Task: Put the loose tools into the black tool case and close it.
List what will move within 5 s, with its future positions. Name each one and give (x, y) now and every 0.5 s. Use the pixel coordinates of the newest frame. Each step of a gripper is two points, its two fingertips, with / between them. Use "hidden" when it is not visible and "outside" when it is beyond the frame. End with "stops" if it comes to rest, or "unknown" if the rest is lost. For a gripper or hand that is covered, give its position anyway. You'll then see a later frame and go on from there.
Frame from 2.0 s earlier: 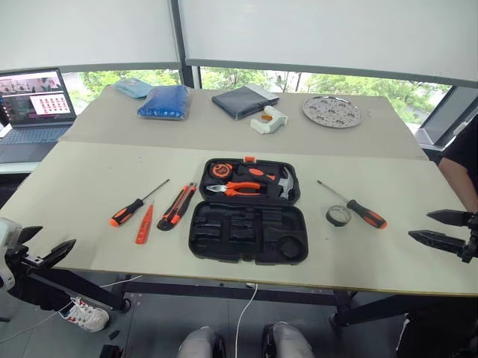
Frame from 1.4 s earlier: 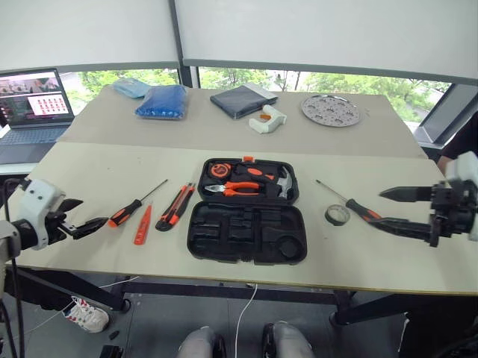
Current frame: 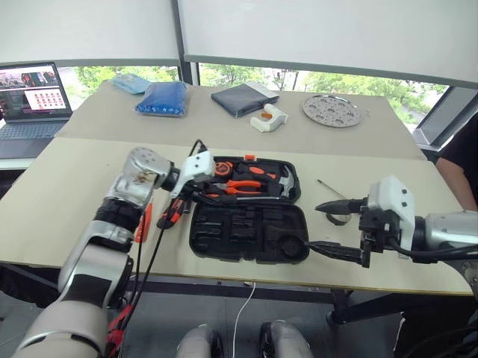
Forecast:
black and orange screwdriver: (245, 198) (243, 209) (241, 215) (241, 212) (242, 212) (243, 212) (243, 212) (242, 212) (239, 212) stops
black and orange screwdriver: (356, 207) (356, 207) (356, 207) (356, 207) (356, 207) (356, 207) (356, 207) (327, 206) (291, 203) (262, 209) (263, 219)
left gripper: (226, 195)/(227, 206) (235, 190)/(235, 212) (242, 191)/(239, 216) (234, 204)/(232, 212) (235, 207)/(232, 212) (236, 208)/(234, 212) (248, 171)/(245, 189) (233, 178)/(232, 207) (218, 185)/(217, 215) (202, 195)/(201, 226) (202, 192)/(202, 223)
right gripper: (315, 208)/(305, 244) (314, 209)/(302, 243) (314, 207)/(301, 241) (315, 200)/(300, 233) (314, 198)/(299, 231) (315, 197)/(300, 229) (361, 207)/(340, 225) (351, 200)/(331, 215) (313, 199)/(303, 213) (285, 204)/(282, 216) (280, 213)/(281, 223)

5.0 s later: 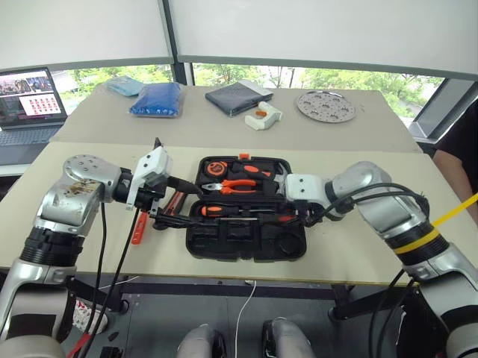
orange voltage tester pen: (142, 224) (142, 224) (142, 224) (142, 224) (142, 224) (142, 224) (142, 224) (142, 224) (142, 224) (137, 223) (164, 184)
left gripper: (202, 192)/(202, 223) (205, 189)/(205, 219) (206, 187)/(205, 218) (208, 184)/(206, 216) (208, 183)/(206, 216) (205, 185)/(205, 218) (207, 184)/(206, 217) (184, 196)/(188, 222) (109, 214)/(137, 219) (143, 219)/(144, 222) (165, 179)/(168, 186)
right gripper: (280, 213)/(281, 223) (264, 200)/(262, 216) (264, 206)/(263, 218) (264, 212)/(264, 220) (263, 217)/(264, 222) (253, 214)/(254, 219) (252, 214)/(253, 219) (251, 209)/(251, 219) (259, 189)/(253, 224) (262, 192)/(253, 227) (280, 204)/(270, 238)

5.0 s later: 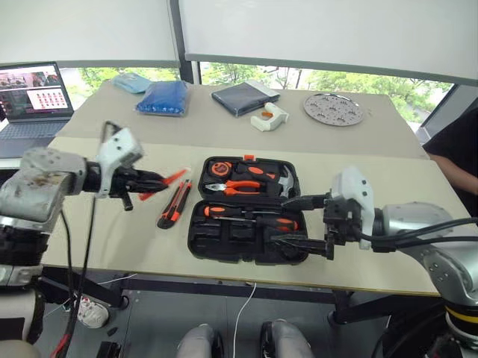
orange voltage tester pen: (164, 184) (222, 222) (226, 225) stops
orange and black utility knife: (176, 205) (176, 205) (176, 205) (176, 205) (176, 205) (176, 205) (176, 205) (176, 205) (176, 205) (169, 197) (190, 190)
left gripper: (165, 179)/(168, 186) (221, 219)/(219, 225) (226, 219)/(223, 227) (229, 198)/(224, 222) (241, 214)/(240, 219) (234, 216)/(232, 220) (227, 216)/(226, 219) (117, 219)/(140, 234) (157, 197)/(179, 211) (166, 198)/(175, 205) (182, 188)/(188, 201)
right gripper: (280, 204)/(270, 238) (287, 204)/(273, 238) (292, 203)/(276, 234) (293, 202)/(276, 233) (295, 202)/(278, 233) (289, 209)/(273, 240) (282, 215)/(270, 249) (267, 207)/(258, 240) (261, 209)/(252, 243) (268, 211)/(258, 244) (277, 216)/(265, 249)

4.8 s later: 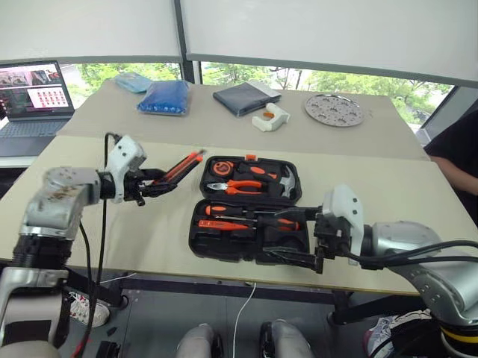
orange and black utility knife: (175, 173) (214, 215) (237, 241) (237, 243) stops
roll of black tape: hidden hidden (338, 215) (338, 215) (338, 215) (338, 215) (338, 215) (338, 215) (338, 215) (338, 216) (330, 221)
left gripper: (168, 174)/(178, 186) (204, 209)/(204, 225) (226, 226)/(218, 249) (227, 224)/(219, 247) (230, 235)/(227, 240) (227, 238)/(224, 242) (229, 239)/(226, 242) (236, 215)/(234, 226) (243, 183)/(242, 209) (241, 180)/(239, 215) (232, 189)/(229, 224)
right gripper: (273, 215)/(262, 248) (282, 218)/(268, 251) (288, 219)/(272, 252) (289, 218)/(273, 251) (290, 217)/(273, 249) (290, 218)/(273, 249) (289, 217)/(272, 249) (300, 216)/(282, 247) (337, 212)/(315, 236) (349, 211)/(333, 224) (322, 217)/(319, 224)

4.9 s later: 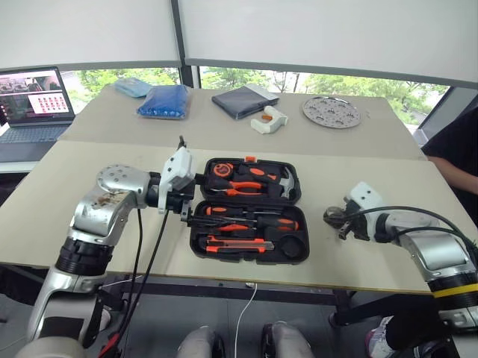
black and orange screwdriver: (238, 212) (238, 212) (238, 212) (240, 212) (246, 215) (251, 219) (245, 222) (241, 222) (241, 222) (239, 221) (238, 215)
black and orange screwdriver: (261, 222) (261, 222) (261, 222) (264, 222) (271, 224) (277, 225) (271, 232) (265, 234) (266, 234) (264, 232) (263, 223)
orange voltage tester pen: (226, 225) (226, 225) (226, 225) (228, 226) (235, 230) (242, 236) (231, 236) (226, 237) (226, 237) (224, 235) (223, 225)
orange and black utility knife: (237, 245) (237, 245) (237, 245) (239, 246) (247, 250) (256, 254) (242, 255) (236, 257) (236, 258) (234, 255) (233, 243)
roll of black tape: (335, 217) (310, 236) (294, 248) (295, 248) (303, 248) (313, 248) (303, 257) (294, 261) (294, 263) (294, 260) (292, 247)
black tool case: (249, 212) (249, 212) (249, 212) (252, 212) (259, 214) (265, 216) (257, 222) (252, 223) (252, 223) (251, 219) (250, 207)
left gripper: (233, 186)/(230, 222) (230, 198)/(227, 236) (217, 203)/(216, 234) (200, 205)/(201, 219) (203, 218)/(202, 222) (209, 225)/(208, 229) (199, 232)/(198, 237) (192, 217)/(191, 221) (204, 183)/(202, 187) (217, 172)/(215, 178) (211, 164)/(208, 170)
right gripper: (327, 213)/(323, 219) (304, 231)/(301, 243) (297, 231)/(294, 244) (304, 218)/(302, 224) (306, 217)/(308, 222) (329, 215)/(329, 219) (318, 240)/(318, 245) (323, 227)/(317, 233) (317, 186)/(307, 195) (298, 178)/(298, 184) (301, 173)/(300, 180)

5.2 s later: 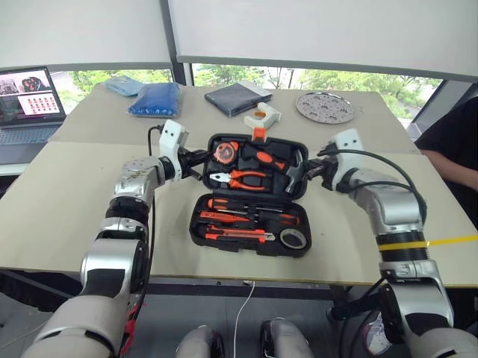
black and orange screwdriver: (242, 207) (251, 201) (247, 201) hidden hidden hidden hidden hidden hidden hidden hidden
orange voltage tester pen: (226, 217) (237, 213) (232, 213) hidden hidden hidden hidden hidden hidden hidden hidden
orange and black utility knife: (236, 234) (246, 230) (239, 230) hidden hidden hidden hidden hidden hidden hidden hidden
black tool case: (252, 195) (264, 189) (259, 203) (270, 221) (268, 218) (274, 212) (269, 212) stops
left gripper: (212, 152)/(209, 158) (215, 150)/(214, 156) (154, 177)/(170, 192) (198, 155)/(202, 163) (232, 178)/(231, 182) (242, 186)/(242, 189) (274, 188)/(272, 191) (272, 193)/(271, 196) (274, 197)/(273, 200) stops
right gripper: (306, 163)/(305, 174) (326, 160)/(326, 166) (355, 207)/(336, 224) (311, 268)/(310, 272) (298, 249)/(298, 253) (322, 218)/(321, 221) (309, 222)/(308, 225) (302, 231)/(301, 234) (299, 231)/(297, 235) (293, 220)/(291, 224) (298, 229)/(298, 232)

